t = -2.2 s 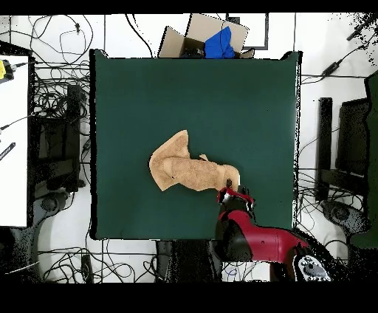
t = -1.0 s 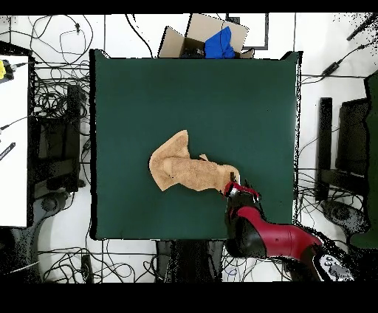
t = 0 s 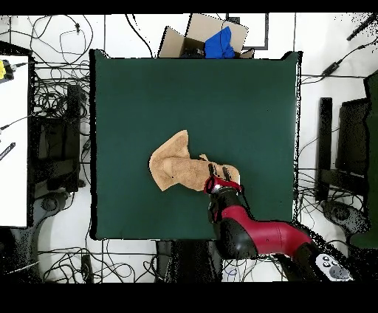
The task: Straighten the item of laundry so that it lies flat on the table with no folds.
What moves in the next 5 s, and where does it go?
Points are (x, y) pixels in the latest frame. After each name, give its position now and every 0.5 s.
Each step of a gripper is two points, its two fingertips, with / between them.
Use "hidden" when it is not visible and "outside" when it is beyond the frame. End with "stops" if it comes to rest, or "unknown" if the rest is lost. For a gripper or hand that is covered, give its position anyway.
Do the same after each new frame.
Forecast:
gripper: (213, 165)/(223, 167) (211, 166)/(221, 169) (215, 167)/(225, 170) (220, 179)/(230, 183) (219, 192)/(230, 195) (217, 193)/(228, 196) (211, 193)/(223, 195) (197, 194)/(210, 197) (184, 197)/(197, 199) (195, 196)/(207, 199) (204, 198)/(216, 202)

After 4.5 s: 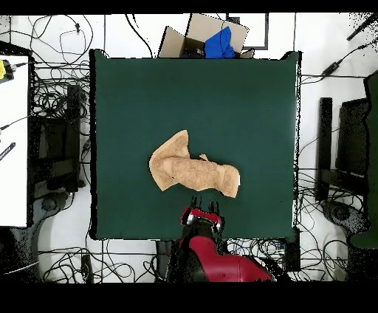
gripper: (197, 197)/(209, 200) (205, 197)/(217, 201) (208, 193)/(220, 197) (219, 185)/(230, 190) (203, 181)/(215, 186) (183, 178)/(196, 181) (180, 175)/(194, 178) (170, 173)/(184, 175) (169, 175)/(183, 176) (179, 175)/(192, 176) (185, 173)/(197, 174)

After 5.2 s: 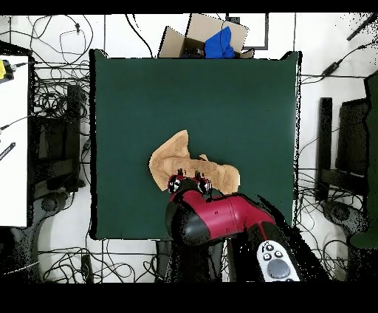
gripper: (183, 169)/(195, 170) (181, 172)/(193, 173) (180, 173)/(192, 174) (180, 174)/(192, 175) (184, 169)/(195, 170) (184, 166)/(196, 167) (188, 165)/(199, 167) (193, 166)/(203, 168) (193, 167)/(204, 169) (191, 169)/(202, 170) (195, 165)/(206, 166)

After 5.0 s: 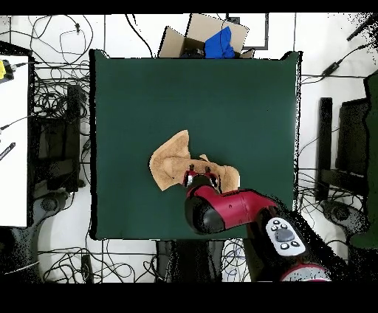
gripper: (193, 166)/(205, 167) (200, 165)/(212, 166) (201, 165)/(213, 164) (193, 158)/(204, 153) (182, 154)/(192, 147) (181, 156)/(190, 150) (182, 162)/(191, 156) (175, 164)/(184, 158) (171, 168)/(179, 161) (169, 169)/(177, 162) (168, 170)/(176, 163)

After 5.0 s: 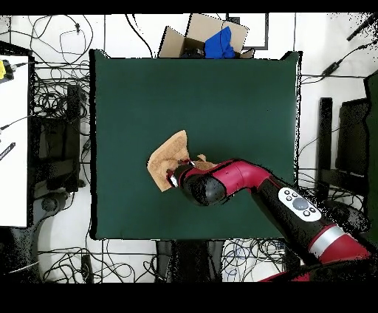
tan towel: (189, 168) (188, 167) (187, 166) (182, 163) (180, 161) (186, 164) (196, 167) (202, 173) (207, 170) (207, 169) (205, 166)
gripper: (168, 170)/(176, 163) (172, 166)/(172, 166) (169, 166)/(169, 166) (164, 163)/(164, 163) (168, 162)/(168, 162) (180, 166)/(180, 166) (196, 165)/(196, 165) (203, 172)/(203, 172) (208, 169)/(208, 169) (208, 167)/(208, 167) (205, 165)/(206, 165)

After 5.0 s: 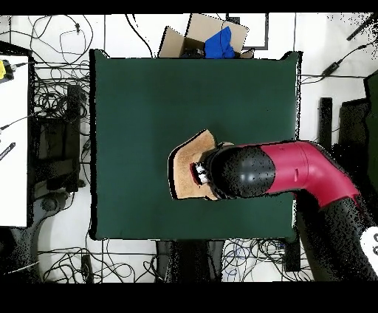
tan towel: (205, 166) (206, 159) stops
gripper: (205, 164)/(205, 164) (198, 162)/(211, 156) (199, 159)/(212, 153) (195, 158)/(208, 152) (185, 152)/(197, 145) (190, 157)/(202, 151) (194, 163)/(206, 158) (191, 165)/(203, 160) (187, 166)/(199, 161) (189, 162)/(201, 158) (189, 158)/(202, 154)

